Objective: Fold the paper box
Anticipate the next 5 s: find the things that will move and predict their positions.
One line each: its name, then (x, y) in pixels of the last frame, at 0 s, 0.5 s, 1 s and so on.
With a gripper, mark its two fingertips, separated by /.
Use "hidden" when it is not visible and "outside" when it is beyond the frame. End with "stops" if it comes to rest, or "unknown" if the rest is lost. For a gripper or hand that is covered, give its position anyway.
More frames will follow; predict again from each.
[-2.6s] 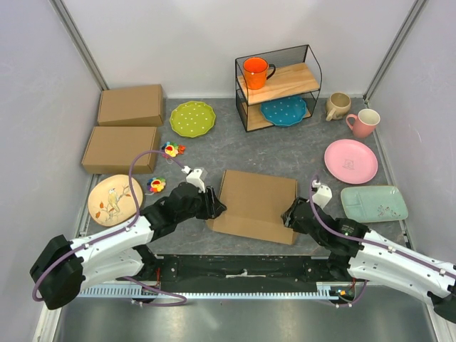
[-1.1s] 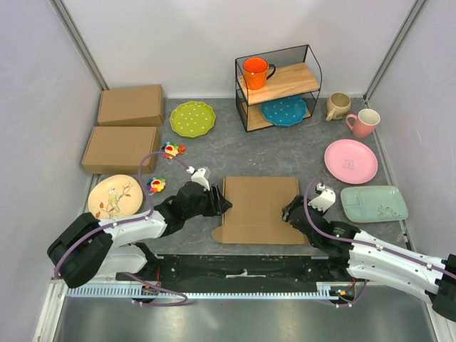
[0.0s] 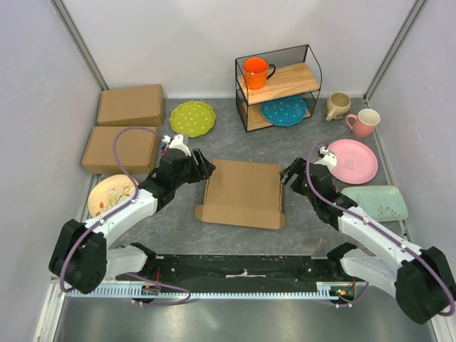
robot's left gripper: (201, 169)/(214, 166) (209, 181)/(214, 179) (212, 180)/(213, 179) (213, 183)/(215, 182) (211, 184)/(214, 183) (202, 171)/(206, 170) (202, 191)/(202, 191) (204, 192)/(204, 192) (205, 197)/(205, 197) (210, 199)/(210, 199) (209, 204)/(209, 204)
robot's right gripper: (281, 173)/(298, 180) (270, 182)/(280, 186) (273, 179)/(281, 181) (277, 183)/(285, 186) (276, 183)/(290, 188) (289, 171)/(302, 175) (297, 202)/(297, 202) (290, 201)/(290, 201) (288, 203)/(288, 203) stops

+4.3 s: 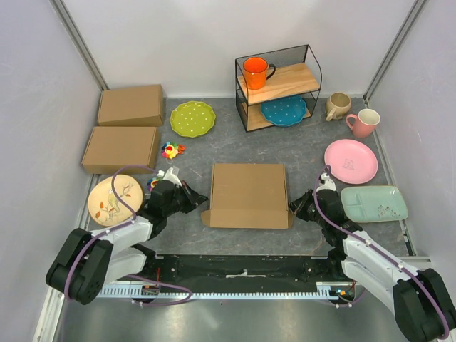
brown cardboard box: (249, 196) (250, 197) (250, 198) (249, 198) (251, 191) (254, 189) (256, 186) (257, 182) (255, 185) (250, 182) (249, 179)
robot's left gripper: (207, 198)/(207, 198) (210, 204)/(210, 204) (209, 203)/(209, 203) (209, 206)/(209, 206) (210, 204)/(210, 204) (211, 193)/(211, 193) (212, 176)/(212, 176) (213, 172)/(213, 172) (213, 179)/(213, 179) (204, 178)/(207, 176) (191, 172)/(197, 169)
robot's right gripper: (288, 204)/(288, 204) (288, 204)/(288, 204) (288, 204)/(288, 204) (287, 205)/(287, 205) (290, 192)/(290, 192) (293, 196)/(293, 196) (295, 192)/(295, 192) (299, 181)/(299, 181) (297, 182)/(297, 182) (293, 170)/(305, 174) (309, 156)/(325, 160)

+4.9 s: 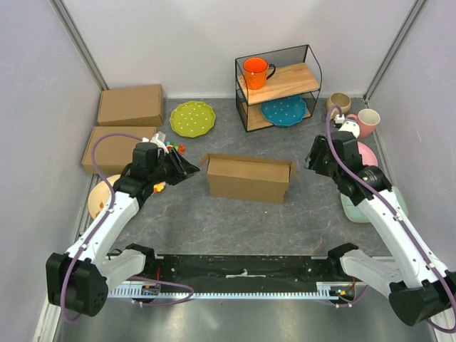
robot's left gripper: (193, 172)/(198, 169) (179, 167)/(184, 164) (171, 163)/(177, 160) (181, 160)/(186, 160) (190, 160)/(197, 163) (193, 156)/(202, 161) (200, 161)/(204, 163) (203, 162)/(203, 162) stops
robot's right gripper: (308, 158)/(324, 162) (296, 162)/(311, 162) (290, 171)/(300, 170) (290, 170)/(295, 170) (290, 170)/(295, 170) (289, 171)/(294, 170) (289, 171)/(294, 170) (290, 171)/(293, 170) (291, 171)/(292, 171) (290, 169)/(290, 169) (290, 166)/(290, 166)

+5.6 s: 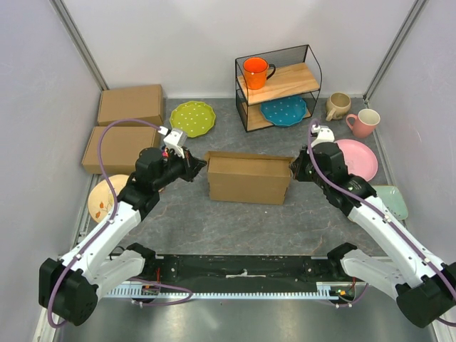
robot's left gripper: (206, 161)/(206, 161) (208, 156)/(208, 156) (210, 155)/(210, 155) (211, 154)/(211, 154) (210, 164)/(210, 164) (208, 171)/(208, 171) (210, 172)/(210, 172) (210, 172)/(210, 172) (208, 173)/(211, 173) (202, 163)/(208, 164) (202, 163)/(207, 164)
robot's right gripper: (291, 166)/(291, 166) (291, 167)/(291, 167) (292, 167)/(292, 167) (293, 168)/(293, 168) (293, 169)/(293, 169) (292, 169)/(292, 169) (287, 174)/(298, 173) (295, 170)/(295, 170) stops

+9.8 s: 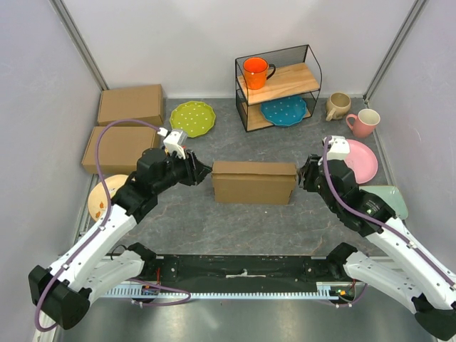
robot's left gripper: (204, 166)/(211, 168) (210, 165)/(217, 166) (211, 167)/(218, 168) (209, 167)/(217, 168) (211, 167)/(216, 167) (214, 167)/(216, 167) (211, 167)/(217, 167) (200, 165)/(207, 164) (217, 156)/(217, 156) (220, 168)/(220, 168) (220, 167)/(221, 167)
robot's right gripper: (299, 170)/(308, 170) (295, 169)/(303, 169) (295, 172)/(298, 172) (294, 174)/(297, 175) (294, 174)/(297, 175) (293, 174)/(296, 174) (292, 175)/(299, 176) (292, 175)/(300, 177) (293, 175)/(300, 177) (294, 175)/(302, 176) (290, 174)/(290, 174)

